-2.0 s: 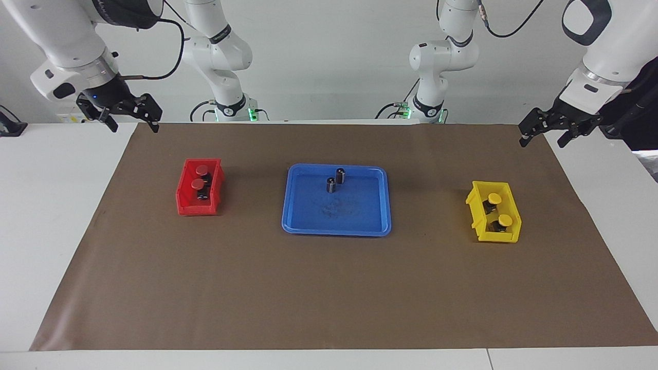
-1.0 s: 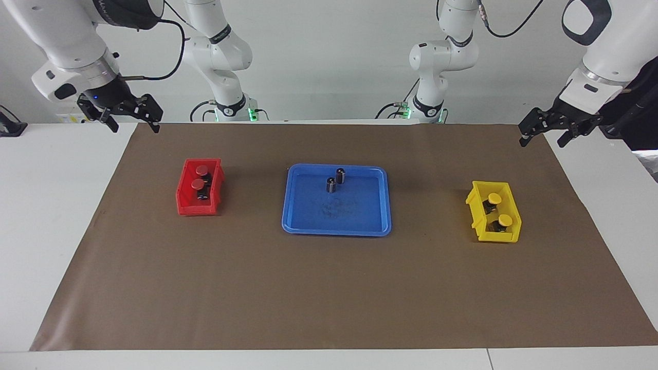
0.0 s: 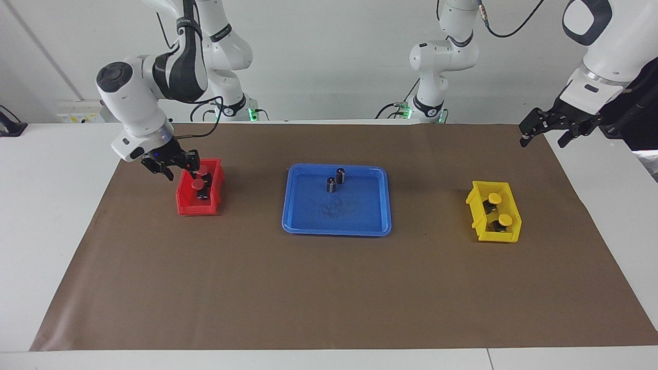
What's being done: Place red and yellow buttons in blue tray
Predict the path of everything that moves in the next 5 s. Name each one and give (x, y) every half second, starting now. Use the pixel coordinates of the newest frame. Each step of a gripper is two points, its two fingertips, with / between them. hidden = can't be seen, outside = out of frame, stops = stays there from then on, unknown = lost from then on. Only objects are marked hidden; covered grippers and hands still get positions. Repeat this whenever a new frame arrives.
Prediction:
red button: (200, 189) (200, 189) (200, 189) (200, 189) (200, 189) (205, 190) (225, 193) (245, 196) (325, 209) (332, 209) (332, 209)
robot's left gripper: (526, 144)/(561, 145) (525, 144)/(561, 145) (525, 144)/(561, 145) (525, 144)/(561, 145) (525, 144)/(561, 145) (522, 145)/(558, 145) (522, 145)/(557, 145) (521, 145)/(556, 145) (504, 167)/(534, 167) (497, 200)/(523, 199) (499, 214)/(522, 213)
robot's right gripper: (172, 178)/(194, 177) (181, 186)/(199, 185) (185, 187)/(202, 186) (187, 187)/(203, 186) (188, 187)/(204, 186) (191, 187)/(203, 186) (182, 183)/(195, 182) (231, 191)/(246, 190) (318, 207)/(331, 207) (325, 208)/(338, 208) (323, 207)/(339, 208)

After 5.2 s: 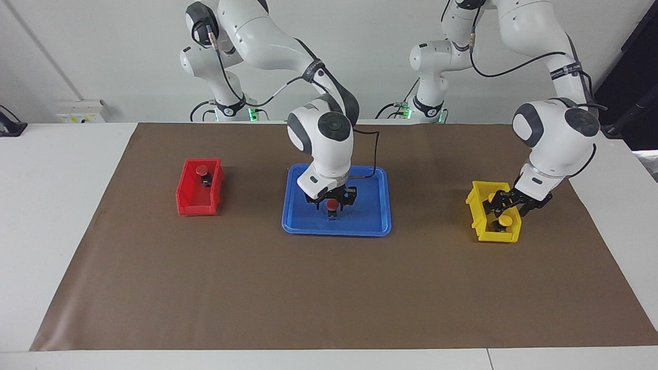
red button: (205, 175) (205, 175) (205, 175) (205, 175) (205, 175) (204, 176) (206, 176) (228, 180) (238, 193) (217, 196) (222, 196)
yellow button: (502, 223) (502, 223) (502, 223) (502, 223) (502, 223) (502, 223) (508, 215) (493, 200) (428, 196) (377, 196) (357, 199)
robot's left gripper: (498, 216)/(522, 215) (498, 219)/(521, 217) (496, 219)/(519, 218) (494, 219)/(517, 218) (495, 220)/(514, 220) (500, 222)/(513, 221) (506, 213)/(519, 213) (506, 188)/(520, 187) (423, 192)/(437, 191) (362, 190)/(374, 189) (352, 198)/(364, 197)
robot's right gripper: (319, 208)/(340, 209) (245, 192)/(270, 193) (183, 167)/(206, 165) (188, 172)/(208, 171) (193, 173)/(211, 171) (194, 173)/(207, 172) (193, 172)/(206, 171) (221, 175)/(235, 175) (236, 187)/(250, 186) (205, 191)/(220, 190) (208, 191)/(223, 190)

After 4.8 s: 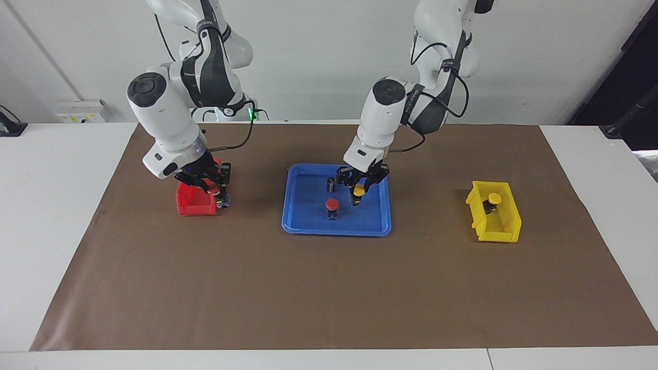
red button: (218, 195) (226, 196) (239, 194) (264, 193) (285, 195) (300, 200) (307, 203) stops
yellow button: (492, 202) (492, 202) (492, 202) (492, 202) (492, 202) (492, 202) (492, 202) (492, 202) (493, 202) (488, 180) (414, 198)
robot's left gripper: (352, 192)/(364, 191) (352, 201)/(364, 200) (349, 200)/(371, 198) (378, 188)/(406, 182) (482, 191)/(512, 187) (497, 196)/(524, 194) (489, 201)/(511, 199) (486, 200)/(507, 198) (491, 201)/(503, 200) (488, 171)/(501, 169) (407, 197)/(420, 196)
robot's right gripper: (208, 191)/(222, 190) (211, 191)/(225, 190) (232, 189)/(246, 188) (251, 188)/(265, 188) (289, 188)/(302, 189) (300, 194)/(313, 195) (299, 199)/(312, 200) (298, 201)/(311, 201) (295, 204)/(315, 205) (225, 189)/(258, 194) (161, 151)/(197, 157)

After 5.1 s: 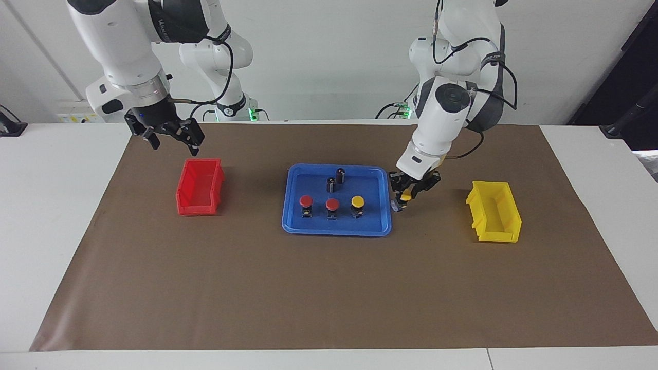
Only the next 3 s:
yellow button: (401, 201) (383, 206) (380, 207) stops
robot's left gripper: (400, 198)/(412, 197) (380, 202)/(392, 202) (378, 202)/(390, 202) (375, 204)/(388, 204) (375, 196)/(403, 195) (430, 178)/(461, 178) (504, 146)/(537, 147)
robot's right gripper: (158, 147)/(194, 153) (131, 131)/(168, 135) (122, 122)/(159, 125) stops

